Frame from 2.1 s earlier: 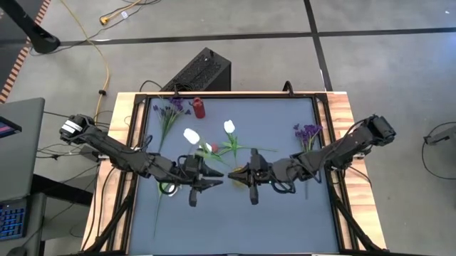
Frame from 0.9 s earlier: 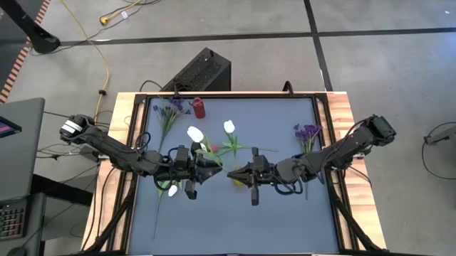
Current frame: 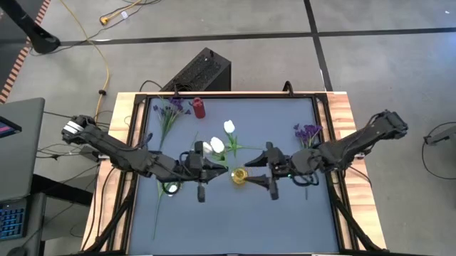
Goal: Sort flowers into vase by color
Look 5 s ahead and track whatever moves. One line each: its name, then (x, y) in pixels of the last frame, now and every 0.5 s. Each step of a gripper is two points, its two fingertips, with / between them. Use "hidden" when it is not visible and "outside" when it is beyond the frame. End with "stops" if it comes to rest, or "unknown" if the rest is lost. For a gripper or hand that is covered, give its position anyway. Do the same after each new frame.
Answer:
white tulip: (224, 157) (230, 158) (236, 159) (238, 162) (237, 170) (237, 181) (236, 185) stops
white tulip: (182, 169) (182, 169) (182, 169) (182, 169) (182, 169) (182, 169) (182, 169) (182, 169) (182, 169) (182, 169) (183, 156)
white tulip: (219, 158) (221, 155) (224, 152) stops
robot's left gripper: (228, 170)/(228, 170) (237, 165)/(237, 165) (237, 165)/(237, 165) (238, 167)/(238, 167) (239, 172)/(239, 172) (232, 178)/(232, 186) (208, 176)/(207, 185) (187, 156)/(190, 163) (186, 157)/(191, 161) (184, 162)/(188, 165) (191, 167)/(191, 167)
robot's right gripper: (245, 179)/(245, 165) (254, 174)/(255, 161) stops

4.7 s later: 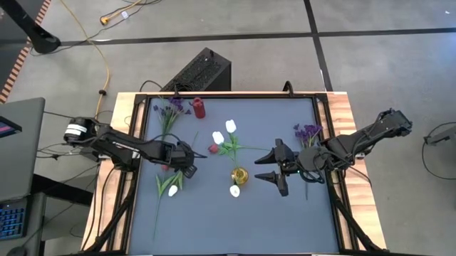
white tulip: (182, 169) (184, 147) (186, 126) (188, 105) (204, 110) (226, 135) (232, 141) (234, 143) (237, 146) (264, 151) (276, 153)
robot's left gripper: (184, 163)/(188, 166) (197, 163)/(197, 164) (196, 129)/(196, 129) (190, 96)/(190, 96) (201, 88)/(201, 88) (236, 124)/(236, 124) (238, 130)/(238, 130) (238, 132)/(238, 132) (231, 116)/(230, 117) (198, 90)/(198, 97) (203, 98)/(203, 106)
robot's right gripper: (255, 176)/(255, 163) (255, 176)/(255, 163) (254, 176)/(255, 162) (254, 170)/(253, 153) (257, 137)/(261, 125) (240, 119)/(241, 117) (236, 121)/(235, 120) (235, 122)/(235, 121) (239, 126)/(239, 126) (259, 158)/(259, 157) (256, 157)/(256, 157)

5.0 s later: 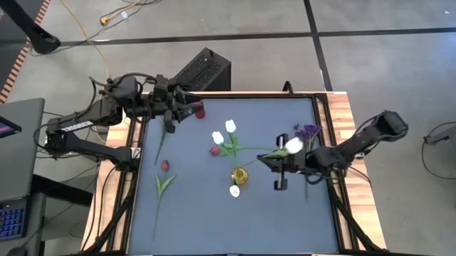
white tulip: (276, 153) (253, 156) (250, 157) (249, 156) (253, 164) (256, 172) stops
robot's left gripper: (203, 98)/(203, 106) (203, 99)/(203, 107) (203, 98)/(203, 106) (203, 98)/(203, 106) (203, 99)/(203, 106) (203, 102)/(204, 110) (203, 102)/(204, 111) (203, 103)/(204, 112) (202, 106)/(203, 116) (198, 116)/(199, 125) (193, 108)/(196, 117)
robot's right gripper: (256, 157)/(256, 157) (243, 159)/(243, 159) (242, 162)/(242, 162) (241, 164)/(242, 161) (240, 171)/(241, 164) (246, 182)/(245, 172) (256, 175)/(256, 165) (268, 163)/(270, 153) (270, 150)/(273, 141) (264, 130)/(270, 123) (257, 131)/(260, 123)

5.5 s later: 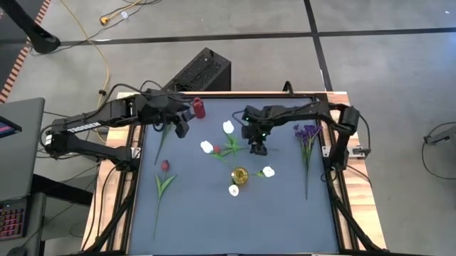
red tulip: (239, 149) (239, 149) (243, 144) (239, 107) (233, 69) (224, 78) (224, 78) (224, 77) (223, 76) (221, 74) (213, 65)
robot's left gripper: (190, 108)/(194, 115) (189, 112)/(193, 120) (185, 107)/(187, 115) (189, 98)/(191, 106) (206, 92)/(207, 97) (221, 94)/(222, 99) (223, 91)/(224, 97) (229, 92)/(230, 98) (228, 88)/(230, 92) (229, 90)/(229, 90) (218, 73)/(218, 73)
robot's right gripper: (251, 153)/(250, 145) (243, 154)/(243, 146) (247, 145)/(247, 145) (240, 112)/(240, 112) (233, 77)/(233, 77) (224, 85)/(224, 85) (224, 84)/(224, 84) (224, 85)/(224, 84) (224, 85)/(224, 85) (224, 85)/(225, 84) (229, 84)/(232, 78)

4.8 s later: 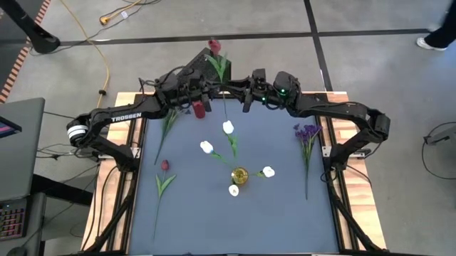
red tulip: (221, 73) (202, 52) (192, 57) (191, 67) (195, 71) (198, 75) (202, 82) (204, 86) stops
robot's left gripper: (226, 84)/(226, 84) (206, 62)/(206, 62) (197, 66)/(197, 66) (194, 75)/(194, 75) (198, 81)/(198, 81) (201, 84)/(201, 84) (196, 88)/(199, 91) (185, 109)/(188, 112) (174, 153)/(178, 155) (163, 172)/(169, 174) (162, 174)/(167, 176)
robot's right gripper: (226, 87)/(228, 82) (230, 86)/(234, 79) (230, 89)/(234, 82) (230, 89)/(234, 83) (230, 90)/(235, 83) (230, 90)/(235, 83) (230, 90)/(235, 83) (230, 90)/(235, 83) (229, 92)/(234, 85) (229, 94)/(233, 85) (229, 96)/(233, 88)

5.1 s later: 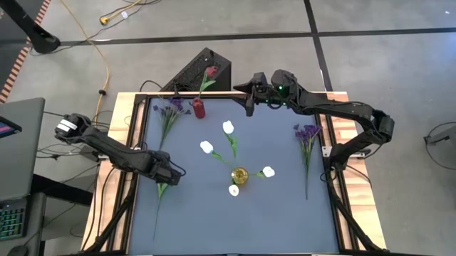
red tulip: (161, 193) (162, 193) (170, 137) (177, 91) (184, 71) (188, 69) (189, 71) (193, 76) (195, 80) (194, 83) (194, 86)
robot's left gripper: (163, 175)/(168, 176) (167, 175)/(168, 175) (181, 130)/(181, 130) (177, 74)/(177, 74) (180, 57)/(180, 57) (184, 57)/(184, 57) (184, 58)/(184, 58) (195, 67)/(195, 67) (196, 77)/(196, 77) (195, 80)/(197, 81) (187, 78)/(192, 83)
robot's right gripper: (229, 97)/(233, 88) (229, 98)/(233, 90) (229, 101)/(233, 93) (228, 110)/(231, 102) (227, 118)/(230, 110) (227, 118)/(230, 110) (227, 117)/(231, 109) (228, 113)/(232, 106) stops

